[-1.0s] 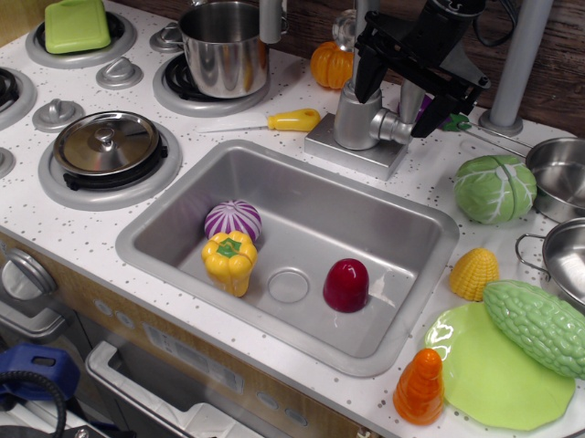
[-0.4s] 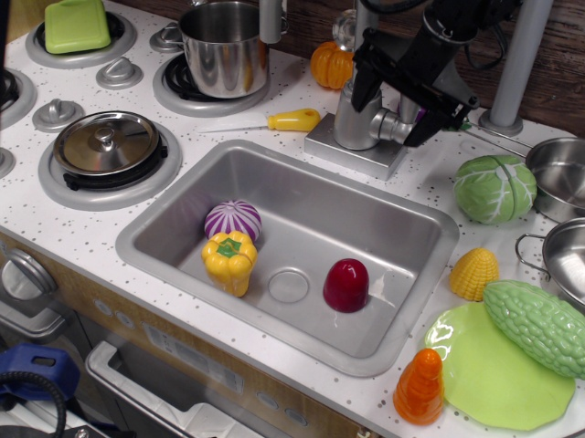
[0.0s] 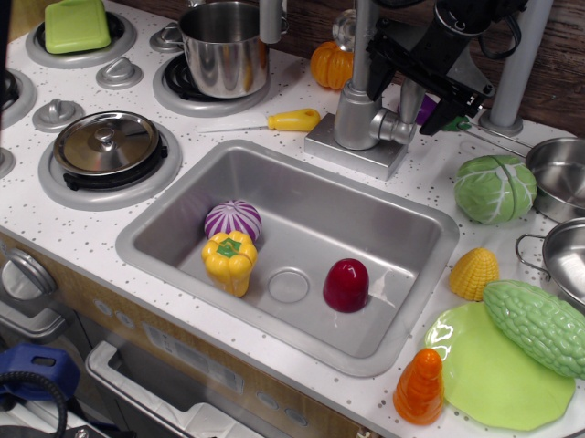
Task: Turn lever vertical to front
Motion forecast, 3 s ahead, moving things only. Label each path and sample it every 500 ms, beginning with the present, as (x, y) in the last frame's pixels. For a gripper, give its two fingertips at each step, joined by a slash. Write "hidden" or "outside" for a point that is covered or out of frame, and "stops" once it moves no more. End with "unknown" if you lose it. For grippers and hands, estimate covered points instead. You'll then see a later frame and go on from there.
silver faucet lever: (409, 101) (409, 101) (409, 102) (407, 107) (399, 123) (393, 137) (388, 151)
black gripper: (372, 99)/(424, 133) (386, 76)/(434, 110) (392, 83)/(425, 106) (391, 91)/(423, 112) (377, 119)/(410, 136) (371, 140)/(404, 156) (367, 160)/(399, 173)

